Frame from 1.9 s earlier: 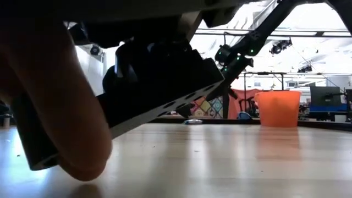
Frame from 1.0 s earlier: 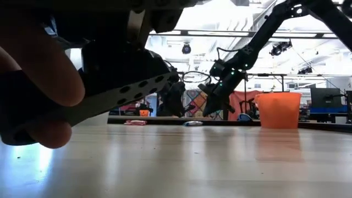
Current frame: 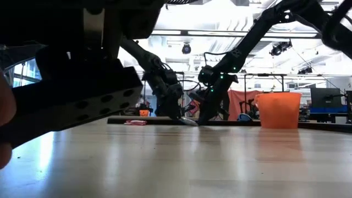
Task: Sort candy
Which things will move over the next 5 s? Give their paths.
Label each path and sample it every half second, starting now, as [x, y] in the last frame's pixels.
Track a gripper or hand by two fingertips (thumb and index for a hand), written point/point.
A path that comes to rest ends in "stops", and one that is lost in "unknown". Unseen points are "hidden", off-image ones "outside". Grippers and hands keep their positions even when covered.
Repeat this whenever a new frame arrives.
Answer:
white and blue candy bar: [188, 122] [185, 124] [183, 123] [183, 123] [182, 123] [181, 123] [180, 123] [151, 112] [122, 101] [92, 90] hidden
human hand on the left: [7, 114]/[3, 158] [0, 132]/[0, 179] [0, 132]/[1, 179] [0, 131]/[2, 178] outside outside outside outside outside outside outside
robot's left gripper: [176, 120]/[179, 117] [177, 121]/[180, 118] [178, 122]/[180, 119] [178, 122]/[180, 120] [176, 123]/[178, 121] [176, 123]/[176, 123] [174, 122]/[174, 122] [173, 85]/[173, 85] [127, 72]/[127, 72] [86, 84]/[86, 84] [90, 95]/[90, 95]
robot's right gripper: [199, 125]/[199, 125] [196, 123]/[196, 123] [194, 121]/[194, 121] [190, 119]/[190, 119] [192, 124]/[192, 124] [192, 124]/[192, 124] [192, 116]/[192, 116] [193, 91]/[193, 91] [193, 88]/[193, 88] [193, 84]/[193, 84] [191, 74]/[191, 74]

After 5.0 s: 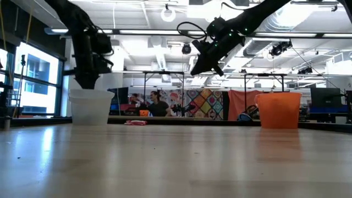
red candy packet: [136, 123] [136, 123] [136, 123] [136, 123] [136, 123] [136, 123] [136, 123] [137, 123] [137, 123] [139, 122] [140, 111]
robot's left gripper: [90, 95]/[90, 95] [95, 96]/[98, 96] [110, 76]/[114, 76] [126, 76]/[129, 74] [142, 101]/[143, 101] [137, 116]/[143, 116] [139, 119]/[144, 120] [144, 119]/[144, 119] [142, 117]/[145, 118] [140, 126]/[144, 126] [150, 109]/[150, 109]
robot's right gripper: [191, 74]/[191, 74] [190, 74]/[190, 74] [190, 74]/[190, 74] [190, 74]/[190, 74] [191, 65]/[191, 65] [194, 58]/[194, 58] [195, 59]/[195, 59] stops

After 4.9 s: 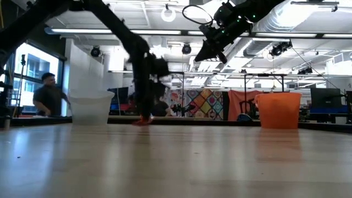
red candy packet: [142, 121] [128, 69] [87, 25] hidden hidden hidden hidden hidden hidden hidden hidden
robot's left gripper: [146, 120]/[146, 120] [150, 57]/[150, 57] [92, 5]/[92, 5] outside outside outside outside outside outside outside outside
robot's right gripper: [196, 60]/[196, 60] [197, 62]/[197, 62] [194, 59]/[194, 59] [186, 54]/[186, 54] [181, 51]/[181, 51] [194, 44]/[194, 44] [237, 59]/[237, 59] outside outside outside outside

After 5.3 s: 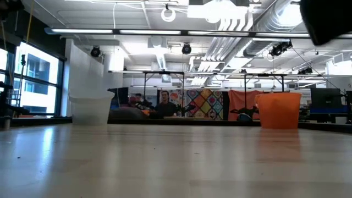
white and blue candy bar: hidden [202, 109] [166, 134] [166, 134] [166, 134] [164, 133] [154, 122] [127, 95] [116, 85] [117, 83] [119, 79]
robot's left gripper: outside outside [84, 14]/[82, 6] [86, 12]/[84, 4] [85, 15]/[83, 6] [90, 20]/[90, 13] [92, 39]/[93, 36] [99, 56]/[100, 42] [104, 85]/[109, 72] [112, 77]/[113, 66] [114, 75]/[115, 74]
robot's right gripper: outside [214, 45]/[214, 45] [175, 34]/[175, 35] [179, 88]/[193, 102] [164, 129]/[184, 135] [180, 147]/[188, 147] [168, 118]/[168, 118] [143, 97]/[144, 97] [133, 86]/[133, 86] [131, 84]/[131, 84] [131, 84]/[131, 84]

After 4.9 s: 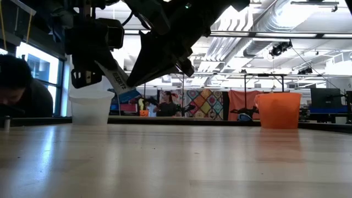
white and blue candy bar: [117, 80] [127, 74] [129, 66] [96, 76] [94, 88] hidden hidden hidden hidden hidden hidden
robot's left gripper: [113, 76]/[114, 70] [124, 74]/[124, 73] [128, 64]/[128, 63] [97, 73]/[98, 73] [94, 84]/[95, 84] [95, 76]/[99, 75] [120, 37]/[120, 37] [122, 27]/[122, 27] [104, 36]/[104, 36] [89, 48]/[89, 48] [94, 49]/[94, 49]
robot's right gripper: [131, 84]/[131, 84] [137, 76]/[142, 79] [181, 67]/[188, 69] [193, 82]/[193, 82] [185, 81]/[185, 81] [186, 68]/[186, 68] [195, 54]/[195, 54] [244, 47]/[244, 47] [268, 45]/[268, 45] [267, 52]/[267, 52] [267, 52]/[267, 52]

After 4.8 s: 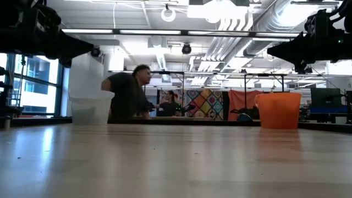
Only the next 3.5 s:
robot's left gripper: [94, 49]/[94, 49] [96, 54]/[96, 54] [97, 56]/[97, 56] stops
robot's right gripper: [267, 52]/[267, 52] [267, 56]/[267, 56] [268, 42]/[268, 42] [267, 59]/[267, 59] stops

